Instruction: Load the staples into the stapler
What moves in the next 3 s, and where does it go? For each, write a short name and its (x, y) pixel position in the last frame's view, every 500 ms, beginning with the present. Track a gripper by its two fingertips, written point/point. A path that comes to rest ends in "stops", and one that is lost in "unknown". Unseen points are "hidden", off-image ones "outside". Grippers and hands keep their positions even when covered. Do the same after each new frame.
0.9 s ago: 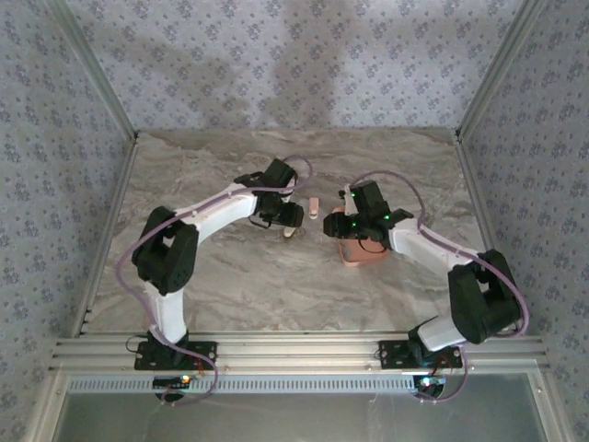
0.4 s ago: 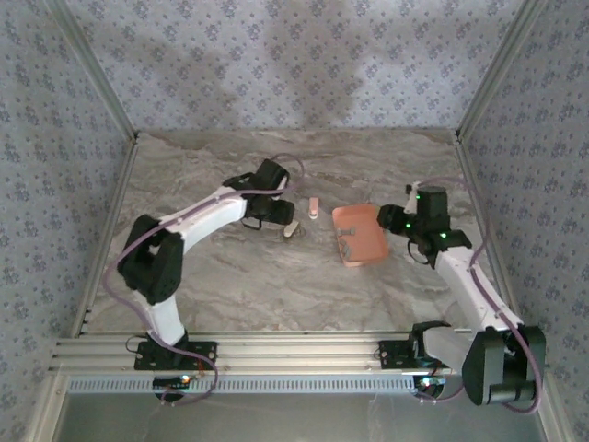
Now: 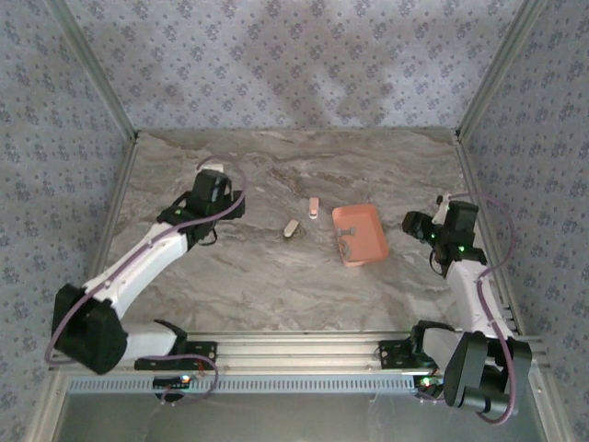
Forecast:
robot's left gripper: (203, 198)/(236, 197) (160, 231)/(193, 222) (148, 234)/(182, 225) (158, 231)/(190, 225) (168, 218)/(199, 215) (161, 212)/(191, 207) (163, 213)/(193, 209)
robot's right gripper: (409, 218)/(427, 226) (417, 218)/(447, 230) (407, 220)/(437, 228) (400, 214)/(431, 218) (393, 213)/(423, 215) stops

